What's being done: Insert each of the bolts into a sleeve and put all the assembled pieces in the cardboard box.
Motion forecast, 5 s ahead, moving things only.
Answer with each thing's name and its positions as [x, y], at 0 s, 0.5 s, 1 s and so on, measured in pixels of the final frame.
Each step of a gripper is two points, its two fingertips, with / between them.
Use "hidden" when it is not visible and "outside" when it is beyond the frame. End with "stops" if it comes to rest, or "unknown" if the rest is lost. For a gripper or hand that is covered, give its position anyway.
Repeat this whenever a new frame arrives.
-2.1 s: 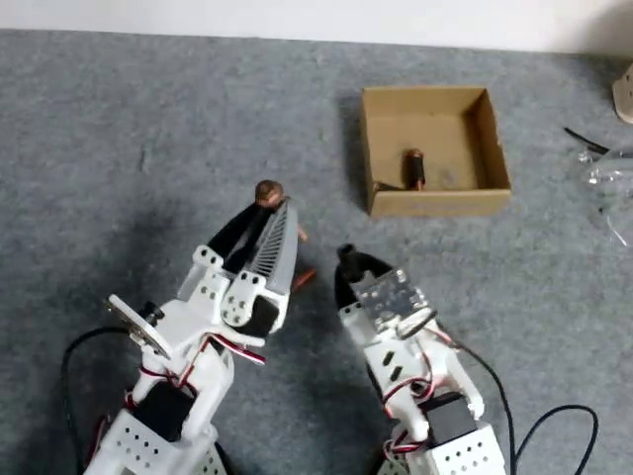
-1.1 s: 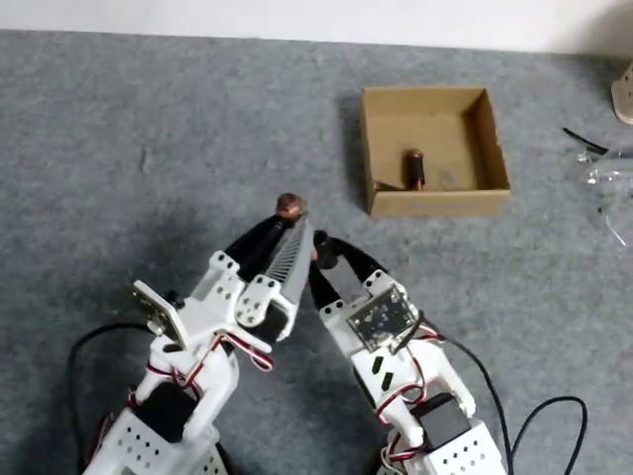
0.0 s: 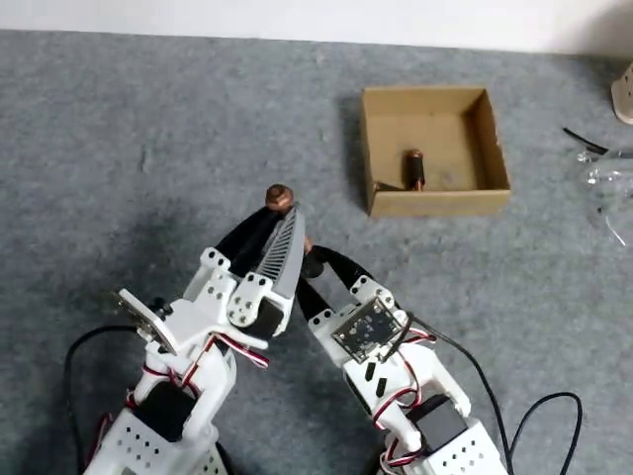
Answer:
left gripper: [274, 205]/[298, 203] [275, 208]/[297, 206] [273, 210]/[296, 208] [272, 212]/[295, 210] [270, 211]/[293, 209] [264, 207]/[287, 204] stops

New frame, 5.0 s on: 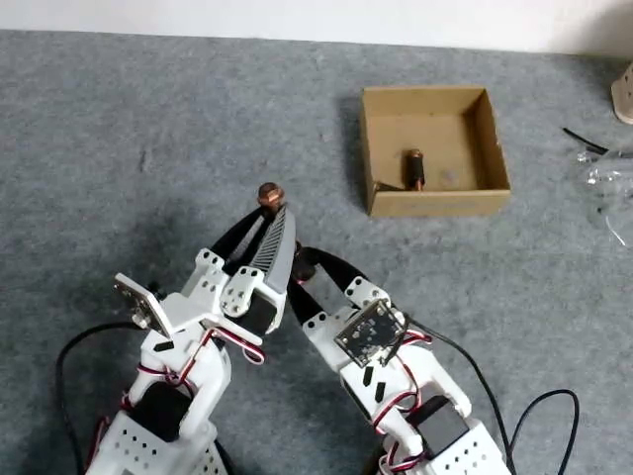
copper bolt: [283, 222] [295, 240] [306, 259] [316, 252] [340, 230] [363, 221] [374, 228] [415, 131] [439, 147] [441, 156] hidden
black sleeve: [301, 262] [304, 264] [308, 267] [315, 256] [340, 232] [363, 223] [374, 229] [414, 134] [438, 135] hidden hidden
left gripper: [265, 206]/[288, 204] [274, 222]/[318, 232] [283, 238]/[348, 260] [238, 225]/[292, 238] [179, 207]/[194, 199] [187, 214]/[193, 215] stops
right gripper: [287, 273]/[306, 248] [291, 270]/[311, 248] [295, 268]/[316, 247] [303, 257]/[325, 238] [326, 234]/[351, 219] [349, 222]/[375, 210] [360, 227]/[384, 216] [401, 139]/[425, 135] [426, 147]/[450, 147] [429, 157]/[456, 158] [399, 183]/[429, 182]

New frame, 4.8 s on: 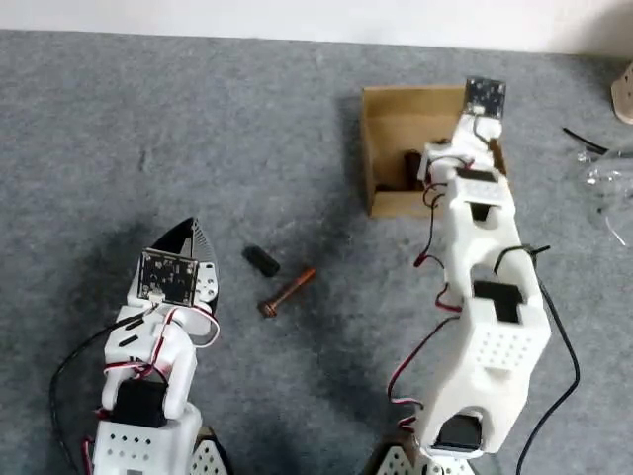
left gripper: [191, 218]/[196, 219] [189, 218]/[194, 219] [187, 218]/[192, 219] [176, 217]/[182, 218] [158, 217]/[164, 217] stops
right gripper: [428, 158]/[460, 161] [356, 220]/[382, 212] [287, 286]/[311, 267] [275, 289]/[300, 265] [253, 267]/[277, 243] [259, 265]/[278, 247] [269, 261]/[282, 246] [360, 232]/[377, 223] [407, 277]/[426, 272] [425, 301]/[444, 297] [434, 300]/[453, 297]

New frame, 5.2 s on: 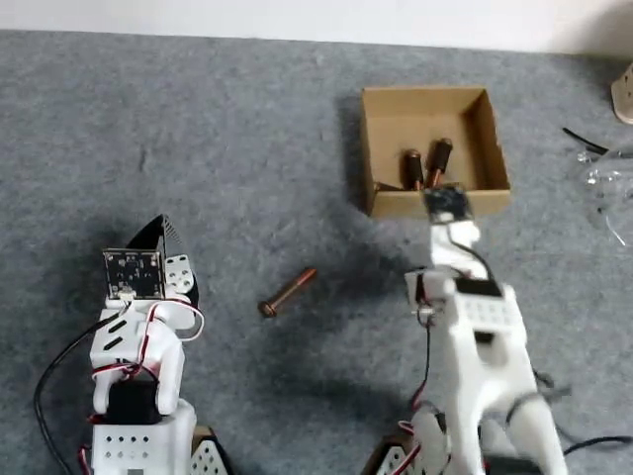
right gripper: [441, 297]/[460, 295] [455, 305]/[474, 304] [468, 313]/[488, 314] [473, 314]/[493, 316] [461, 313]/[481, 313] [470, 309]/[490, 309] [472, 310]/[492, 311] [468, 311]/[494, 312] [455, 300]/[485, 301] [446, 296]/[476, 296] [446, 316]/[475, 314]

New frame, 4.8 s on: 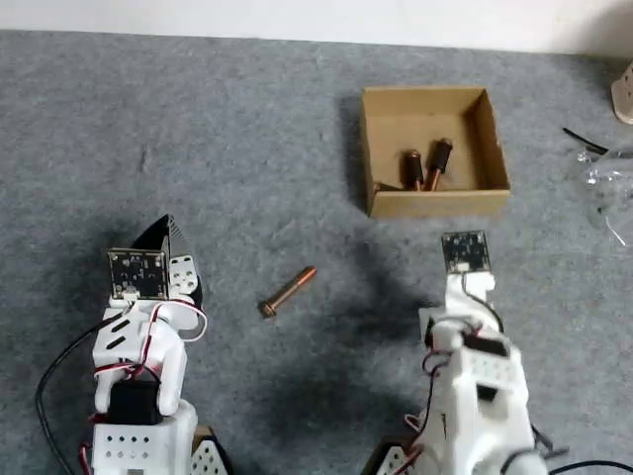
right gripper: [444, 317]/[475, 315] [448, 316]/[475, 314] [446, 314]/[473, 312] [440, 310]/[469, 308] [437, 304]/[467, 302] [438, 312]/[467, 308] [440, 319]/[465, 315] [439, 317]/[464, 314] [430, 301]/[461, 297] [430, 313]/[461, 310] [435, 320]/[463, 316]

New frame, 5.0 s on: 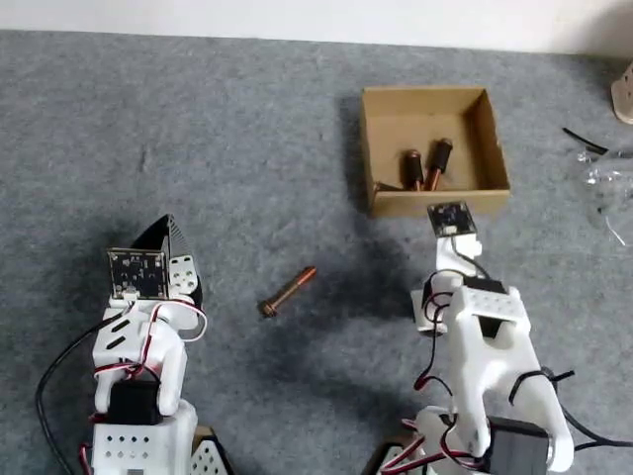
left gripper: [166, 215]/[171, 216] [166, 215]/[171, 216] [166, 215]/[171, 216] [166, 215]/[171, 216] [166, 215]/[171, 216] [166, 215]/[171, 216] [166, 215]/[171, 216] [166, 215]/[171, 216] [167, 214]/[172, 215] [195, 226]/[201, 227] [229, 240]/[237, 243]
right gripper: [435, 320]/[463, 316] [435, 319]/[462, 315] [431, 312]/[461, 308] [429, 303]/[461, 299] [429, 301]/[461, 297] [429, 301]/[461, 297] [429, 302]/[460, 298] [430, 314]/[461, 310] [433, 323]/[462, 318] stops

